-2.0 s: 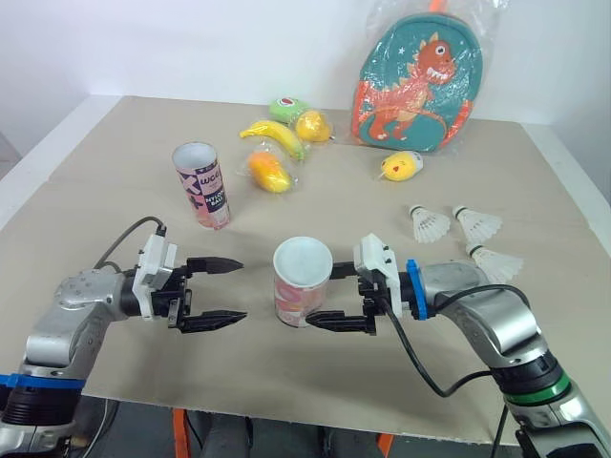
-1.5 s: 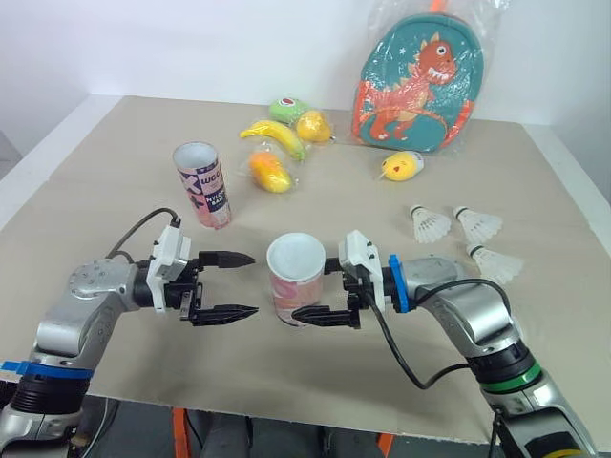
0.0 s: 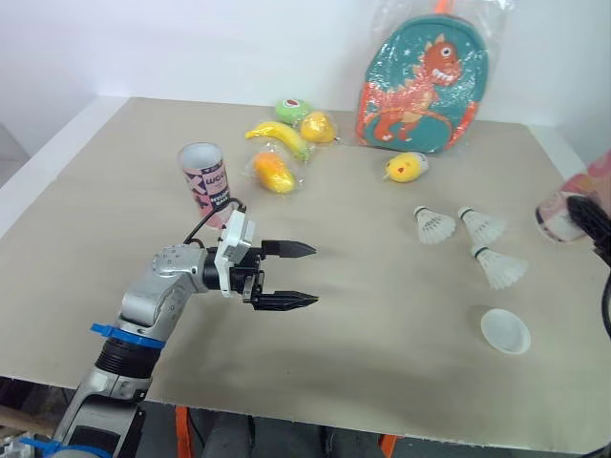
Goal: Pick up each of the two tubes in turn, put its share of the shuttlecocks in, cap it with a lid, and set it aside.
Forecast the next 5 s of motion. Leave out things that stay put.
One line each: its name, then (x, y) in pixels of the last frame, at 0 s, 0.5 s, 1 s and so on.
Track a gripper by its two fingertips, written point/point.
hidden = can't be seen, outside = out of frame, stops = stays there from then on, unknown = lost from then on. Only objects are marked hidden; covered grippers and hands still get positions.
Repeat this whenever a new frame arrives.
pink tube with white cap: (588, 196) (600, 268) (592, 286) (590, 283) (588, 283) (588, 284) (591, 289) (593, 294) stops
pink tube with navy label: (206, 186) (206, 188) (206, 188) (206, 188) (207, 188) (205, 189) (210, 187) (214, 186) (215, 185) (218, 184) (226, 182)
left gripper: (317, 251)/(319, 299) (332, 246)/(335, 293) (331, 244)/(334, 292) (328, 245)/(331, 292) (327, 245)/(330, 292) (314, 247)/(320, 292) (268, 264)/(282, 301) (231, 253)/(253, 280) (205, 222)/(234, 237) (207, 205)/(239, 220) (217, 198)/(252, 212)
right gripper: (576, 183)/(567, 199) (608, 241)/(605, 255) (592, 264)/(586, 280) (565, 277)/(563, 294) (555, 284)/(554, 313) (597, 320)/(567, 331) (474, 270)/(446, 294) (388, 240)/(366, 272) (361, 242)/(338, 269) stops

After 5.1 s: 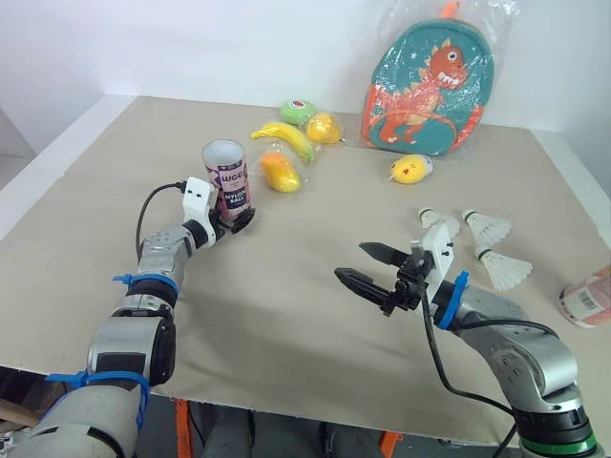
pink tube with navy label: (227, 182) (233, 188) (237, 223) (244, 271) (247, 276) (252, 281) (262, 283) (272, 284) (280, 282) (277, 281) (265, 277)
white shuttlecock: (438, 225) (437, 225) (434, 226) (428, 224) (411, 225) (385, 228) (324, 241) hidden hidden hidden hidden
left gripper: (219, 198)/(255, 210) (226, 201)/(256, 216) (240, 231)/(254, 260) (245, 272)/(240, 306) (246, 279)/(240, 312) (249, 286)/(242, 319) (259, 292)/(253, 325) (269, 293)/(263, 326) (276, 291)/(270, 324) (271, 290)/(266, 322) (259, 283)/(252, 316)
right gripper: (359, 244)/(334, 271) (365, 246)/(339, 272) (397, 249)/(365, 271) (419, 241)/(390, 246) (409, 232)/(387, 239) (389, 228)/(374, 237) (329, 244)/(320, 259) (346, 239)/(338, 260) (422, 235)/(412, 258) (508, 277)/(490, 287) (495, 273)/(478, 281)

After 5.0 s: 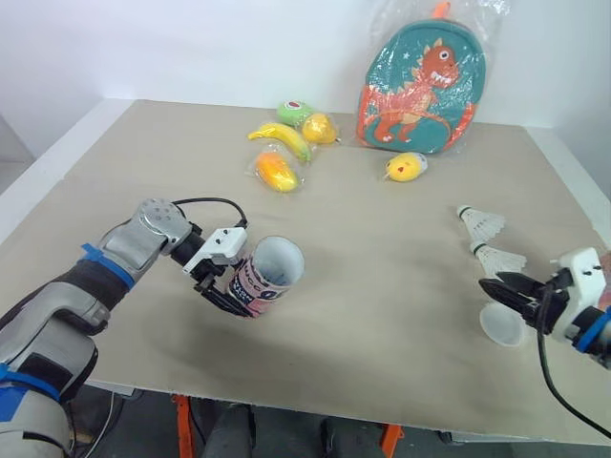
white shuttlecock: (498, 261) (502, 259) (493, 262) (491, 263) (489, 264) (489, 257) (450, 246) (384, 235) (305, 225) hidden hidden
right gripper: (495, 273)/(478, 281) (496, 275)/(479, 282) (534, 271)/(514, 276) (512, 273)/(486, 280) (490, 274)/(458, 284) (490, 264)/(453, 272) (454, 252)/(426, 259) (384, 241)/(374, 252) (311, 232)/(305, 247) (300, 203)/(305, 253) (477, 243)/(450, 258)

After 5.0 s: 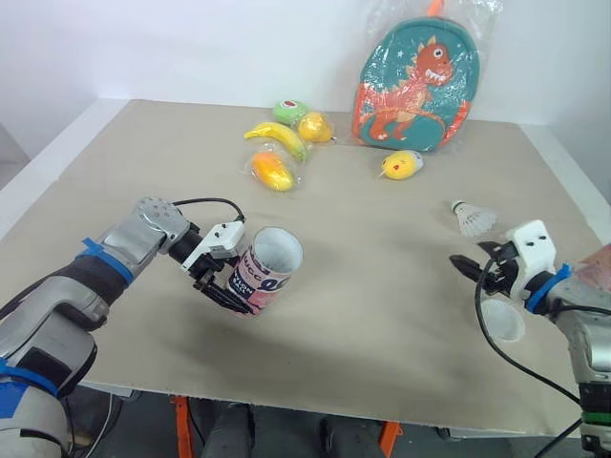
pink tube with navy label: (264, 271) (264, 271) (264, 271) (263, 272) (264, 273) (265, 272) (266, 271) (271, 269) (278, 268) (285, 266) (309, 272)
white shuttlecock: (474, 218) (475, 219) (475, 215) (451, 194) (321, 230) (301, 239) (282, 248) (278, 251) (286, 250) (293, 248) (315, 255)
left gripper: (259, 281)/(253, 313) (258, 280)/(252, 312) (258, 280)/(252, 312) (257, 281)/(251, 313) (259, 281)/(253, 314) (260, 280)/(255, 313) (261, 279)/(256, 312) (266, 278)/(262, 310) (273, 276)/(270, 309) (281, 275)/(279, 307) (310, 280)/(308, 313)
right gripper: (477, 243)/(450, 258) (480, 230)/(450, 241) (472, 209)/(453, 222) (452, 196)/(437, 202) (328, 238)/(320, 253) (307, 242)/(302, 254) (285, 246)/(285, 254) (288, 243)/(290, 250) (308, 235)/(311, 242) (328, 227)/(331, 234) (398, 247)/(397, 259)

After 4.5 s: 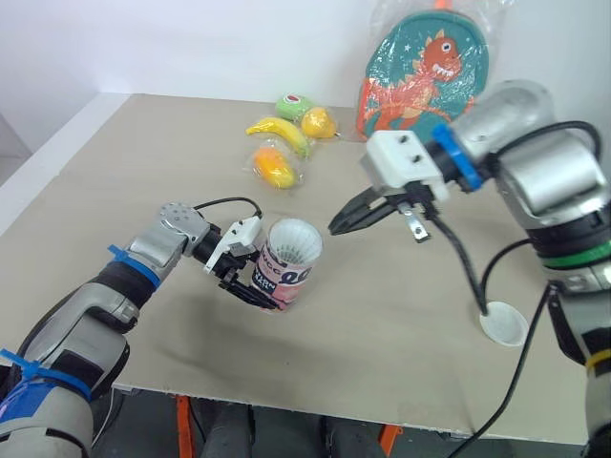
pink tube with navy label: (285, 266) (309, 272) (333, 279) (347, 282) (343, 280) stops
white shuttlecock: (293, 248) (315, 255) (336, 263) (349, 266) (346, 264) (345, 264) (345, 264) (345, 264) (345, 264) hidden hidden
round white plastic lid: (505, 323) (505, 322) (505, 321) (504, 320) (487, 315) (419, 278) (354, 260) (345, 251) (335, 242) (349, 257) (348, 257)
left gripper: (281, 275)/(279, 307) (310, 280)/(308, 313) (339, 285)/(337, 320) (356, 288)/(354, 323) (352, 286)/(350, 322) (348, 287)/(344, 322) stops
right gripper: (328, 227)/(331, 234) (398, 247)/(397, 259) (468, 267)/(463, 285) (505, 284)/(499, 304) (486, 293)/(480, 302) (415, 251)/(411, 259) (339, 230)/(340, 238) (332, 224)/(332, 232) (325, 217)/(324, 225) (333, 232)/(335, 241) (331, 234)/(335, 243)

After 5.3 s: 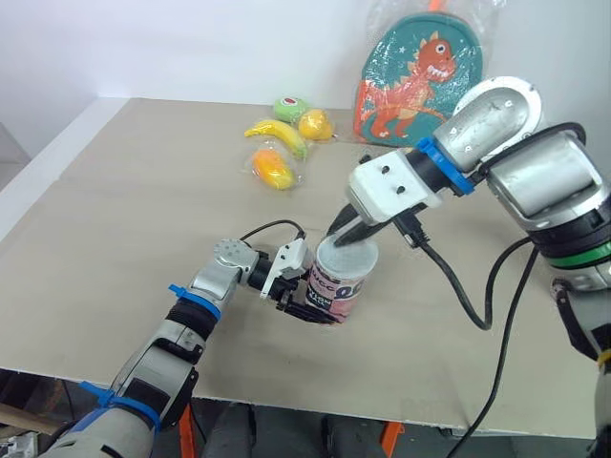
pink tube with navy label: (340, 280) (341, 280) (343, 280) (344, 281) (344, 281) (345, 281) (326, 277) (276, 258) (258, 261) (254, 257) (308, 262)
white shuttlecock: hidden hidden (352, 265) (352, 265) (352, 265) (352, 265) (335, 261) (279, 234) (258, 236) (254, 234) (310, 241)
round white plastic lid: (347, 255) (355, 258) (362, 260) (369, 261) (372, 261) (323, 261) hidden (326, 264) (326, 264) (343, 267) (368, 237)
left gripper: (344, 287)/(339, 322) (344, 287)/(339, 322) (345, 287)/(340, 322) (345, 287)/(340, 322) (345, 287)/(340, 322) (345, 287)/(341, 322) (328, 284)/(325, 319) (283, 269)/(287, 301) (268, 269)/(274, 300) (265, 264)/(271, 294) (316, 269)/(320, 301)
right gripper: (327, 235)/(335, 244) (327, 221)/(343, 250) (327, 208)/(351, 256) (343, 203)/(368, 258) (343, 200)/(367, 255) (360, 219)/(362, 224) (367, 231)/(373, 256) (331, 212)/(329, 245) (331, 231)/(330, 262) (341, 247)/(340, 259) (359, 210)/(359, 218)

